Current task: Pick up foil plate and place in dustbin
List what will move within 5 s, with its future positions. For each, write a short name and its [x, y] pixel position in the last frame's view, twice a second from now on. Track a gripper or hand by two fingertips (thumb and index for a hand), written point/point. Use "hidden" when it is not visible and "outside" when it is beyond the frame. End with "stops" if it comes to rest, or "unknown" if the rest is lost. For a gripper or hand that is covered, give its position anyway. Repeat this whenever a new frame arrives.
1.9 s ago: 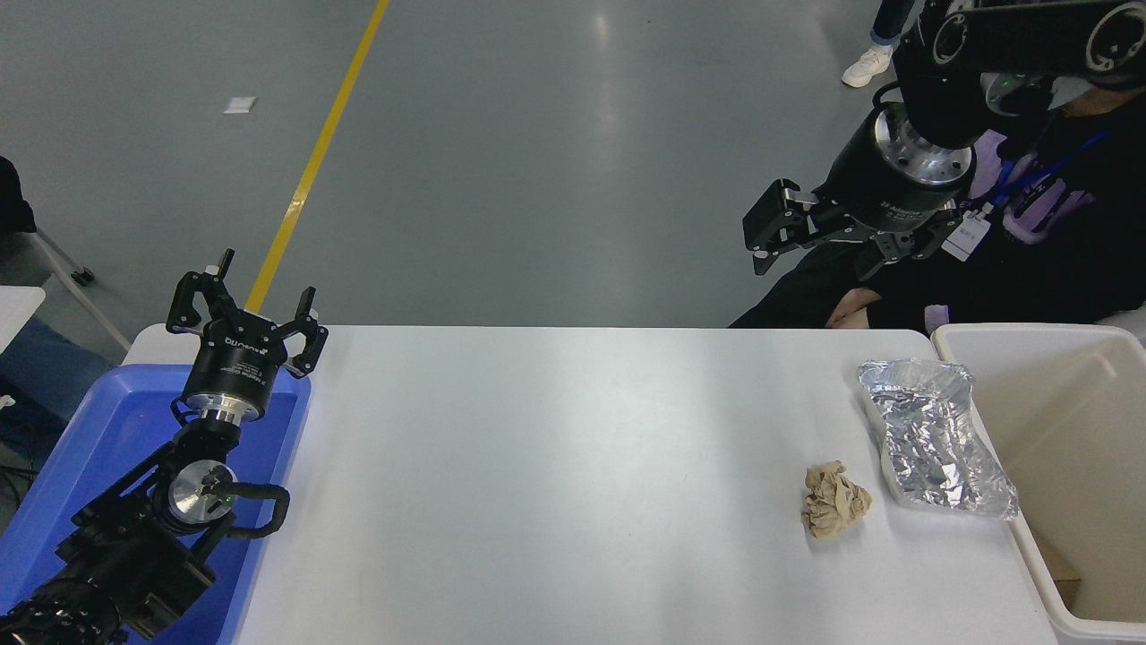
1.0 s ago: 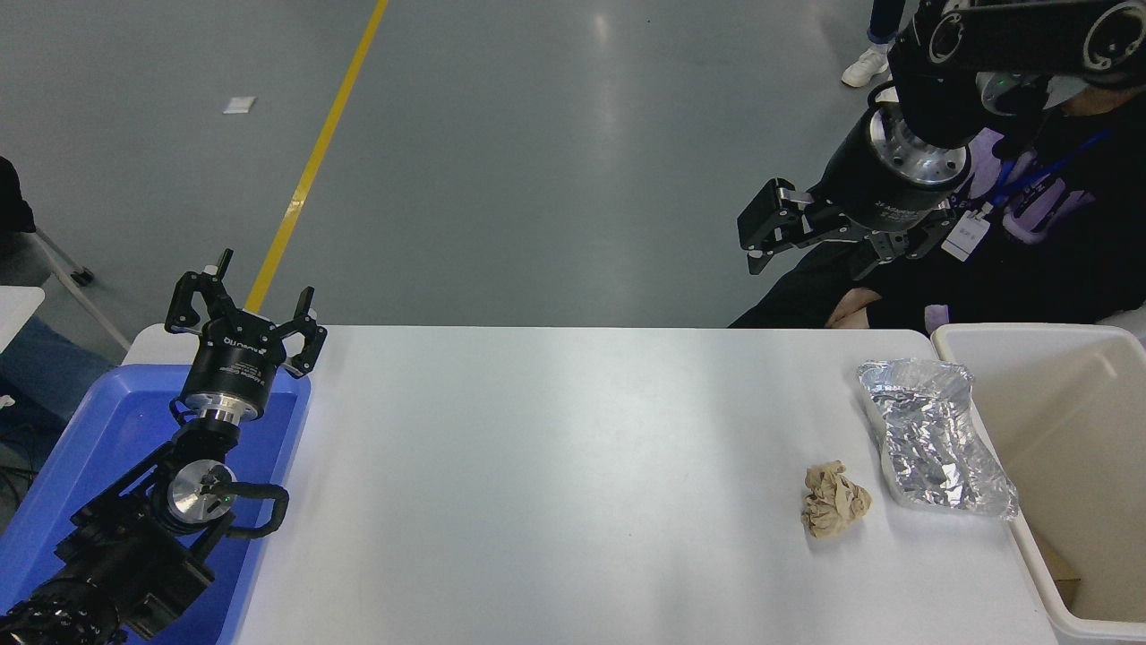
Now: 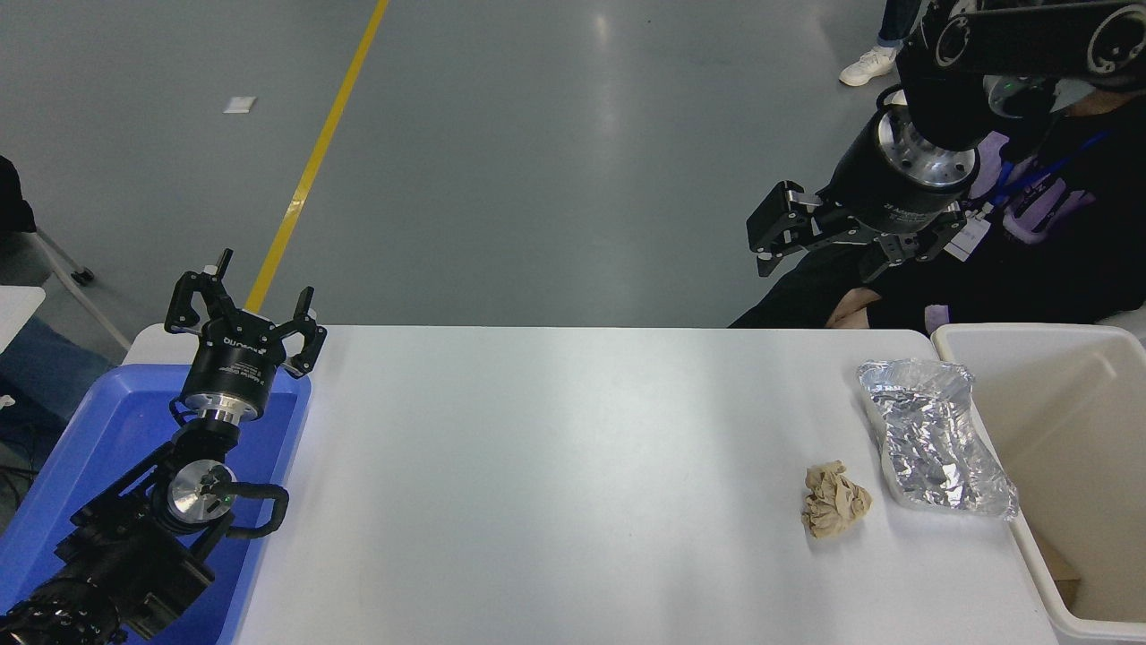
robot's right gripper: [771, 265]/[865, 271] [812, 292]/[904, 305] [923, 363]/[1008, 353] [979, 413]/[1061, 407] [973, 443]/[1048, 447] [959, 448]/[1030, 451] [954, 447]/[1020, 449] [945, 444]/[1009, 446] [950, 443]/[1010, 445] [957, 449]/[1001, 451] [962, 451]/[1001, 452]

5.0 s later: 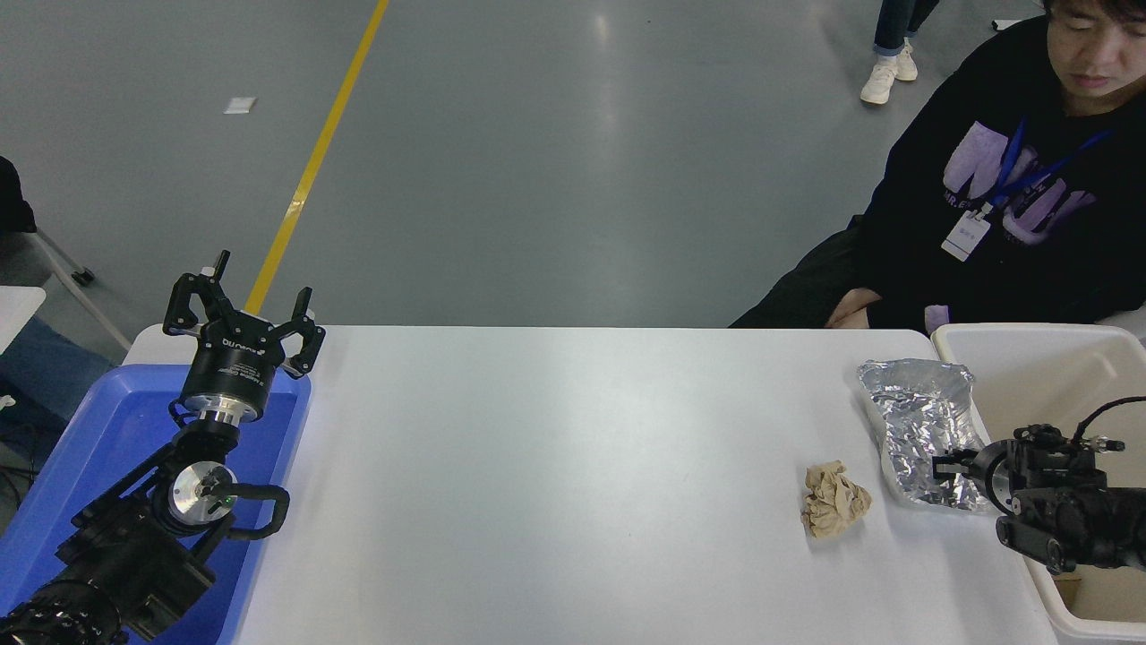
crumpled foil plate: [933, 439] [931, 437] [929, 439] [936, 435] [942, 438] [947, 441] [945, 423] [937, 382] [935, 332] [942, 271] [982, 239]
robot's right gripper: [963, 451]/[1001, 452] [967, 452]/[999, 454] [972, 460]/[991, 461] [981, 465]/[982, 465] [985, 476]/[985, 476] [993, 478]/[993, 478] [986, 467]/[986, 467] [987, 412]/[987, 412] [986, 380]/[986, 380] [1006, 274]/[1006, 274] [1043, 267]/[1043, 267]

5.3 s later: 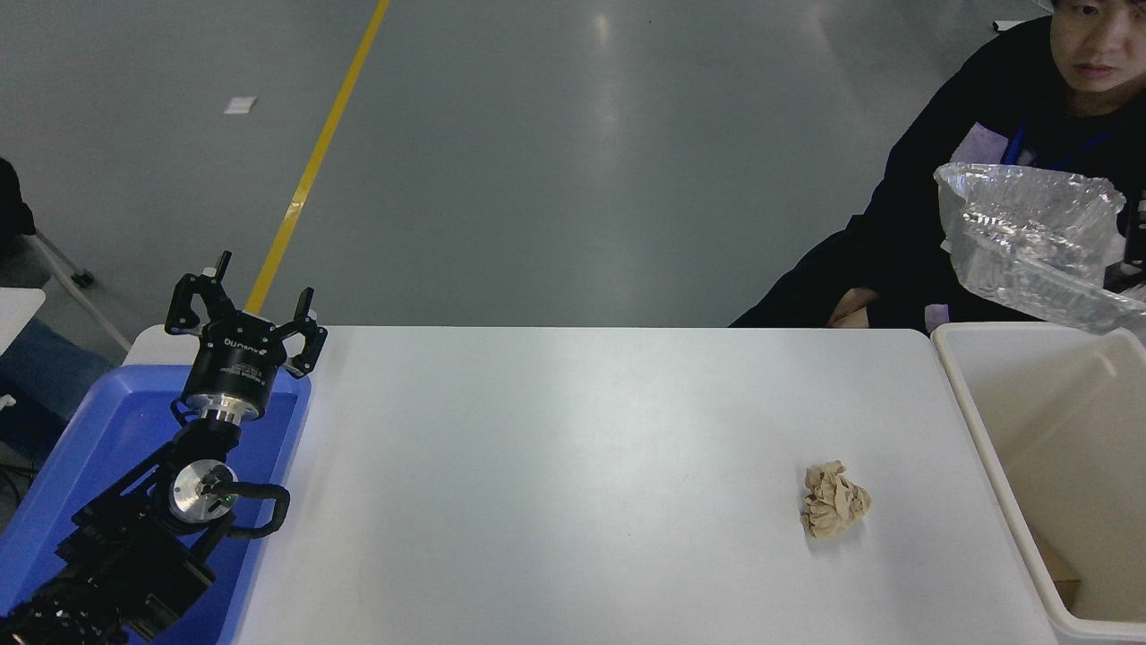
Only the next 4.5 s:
crumpled foil plate: [1035, 245] [1131, 288] [1133, 378] [1112, 408] [1104, 420] [1098, 434] hidden hidden hidden hidden
human hand: [829, 326]/[842, 340] [829, 326]/[842, 340] [832, 322]/[843, 335] [855, 305]/[856, 319] [1014, 288]/[1027, 293] outside outside outside outside outside
robot's right gripper: [1137, 283]/[1137, 283] outside outside outside outside outside outside outside [1117, 347]/outside [941, 267]/[1043, 277]

